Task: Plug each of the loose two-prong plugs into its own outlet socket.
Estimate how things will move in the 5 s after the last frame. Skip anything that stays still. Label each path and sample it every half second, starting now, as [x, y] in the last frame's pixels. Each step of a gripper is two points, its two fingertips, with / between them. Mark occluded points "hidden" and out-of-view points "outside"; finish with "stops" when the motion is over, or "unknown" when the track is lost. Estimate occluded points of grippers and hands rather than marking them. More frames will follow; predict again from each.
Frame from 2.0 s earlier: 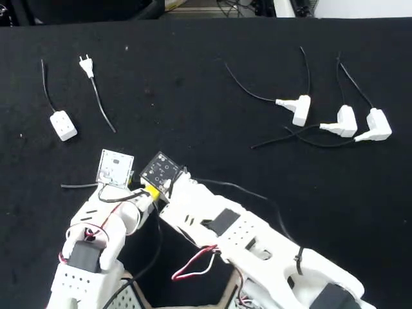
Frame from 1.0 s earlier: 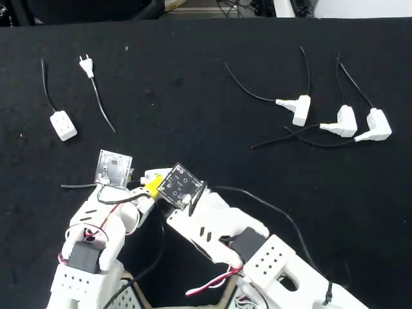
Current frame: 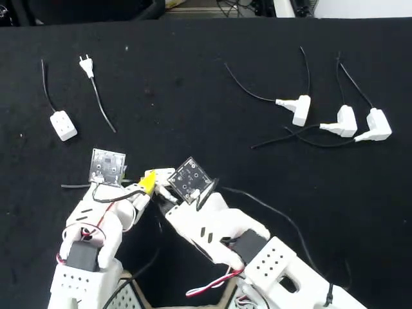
right gripper: [158, 189]/[164, 182] [157, 187]/[164, 181] [157, 187]/[163, 180] [156, 187]/[163, 180] [156, 187]/[163, 180] [156, 187]/[163, 180] [157, 187]/[163, 180] [158, 187]/[164, 180] [151, 195]/[158, 188] [154, 192]/[161, 185] [154, 192]/[161, 185]

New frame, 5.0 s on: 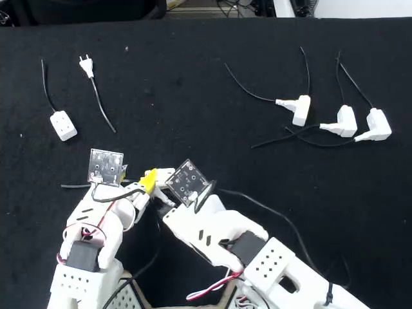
white two-prong plug with black cord: [163, 194] [165, 196] [177, 188] [184, 184] [182, 187] [180, 189] [178, 188] hidden hidden hidden hidden
left gripper: [126, 165]/[156, 169] [129, 165]/[159, 170] [114, 165]/[143, 165] [97, 165]/[127, 160] [88, 166]/[117, 158] [80, 166]/[109, 157] [80, 163]/[109, 154] stops
right gripper: [154, 192]/[161, 185] [157, 195]/[163, 188] [169, 188]/[175, 182] [176, 184]/[182, 178] [174, 187]/[182, 179] [173, 189]/[181, 181] [169, 188]/[179, 180] [169, 191]/[178, 183] [172, 187]/[181, 180] [186, 170]/[197, 164] [217, 162]/[230, 158]

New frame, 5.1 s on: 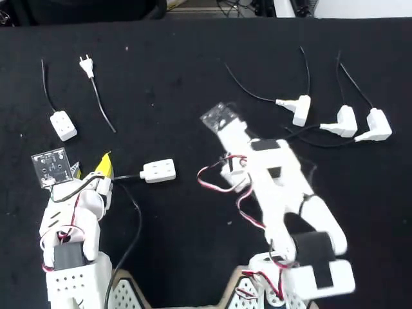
right gripper: [225, 162]/[238, 158] [223, 158]/[238, 154] [221, 163]/[236, 157] [224, 164]/[237, 158] [228, 157]/[243, 153] [225, 165]/[239, 159] [223, 172]/[234, 166] [227, 166]/[239, 160] [228, 158]/[242, 153] [211, 167]/[226, 160] [207, 173]/[221, 166]

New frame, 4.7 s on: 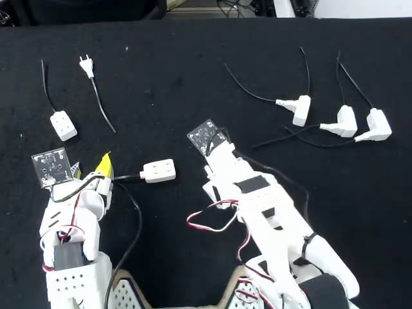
right gripper: [207, 169]/[222, 162] [207, 175]/[220, 168] [205, 178]/[217, 170] [204, 173]/[219, 165] [206, 169]/[221, 162] stops

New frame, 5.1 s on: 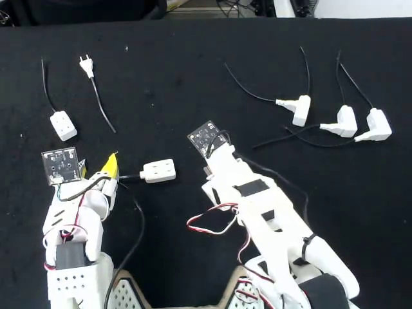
right gripper: [206, 169]/[221, 162] [214, 163]/[231, 157] [209, 167]/[229, 159] [208, 178]/[218, 171] [213, 173]/[224, 166] [211, 168]/[224, 161] [209, 178]/[219, 171] [211, 178]/[221, 171] [214, 165]/[227, 159] [209, 181]/[220, 174] [203, 181]/[213, 174]

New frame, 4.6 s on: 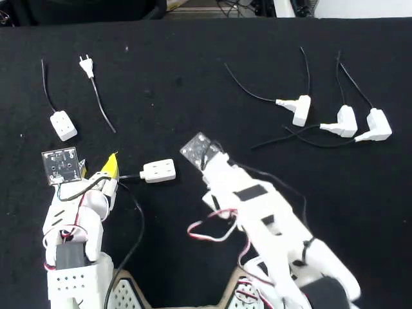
left gripper: [85, 160]/[115, 153] [89, 162]/[119, 156] [93, 164]/[123, 159] [97, 167]/[127, 163] [97, 172]/[129, 168] [98, 172]/[129, 168] [104, 167]/[136, 159] [113, 164]/[144, 158] [118, 163]/[148, 161] stops
right gripper: [208, 186]/[218, 178] [202, 179]/[212, 172] [197, 173]/[206, 166] [191, 166]/[200, 160] [163, 184]/[170, 177] [156, 190]/[162, 183] [150, 191]/[156, 184] [147, 190]/[154, 183] [148, 190]/[155, 183] [152, 185]/[159, 179] [150, 190]/[157, 183]

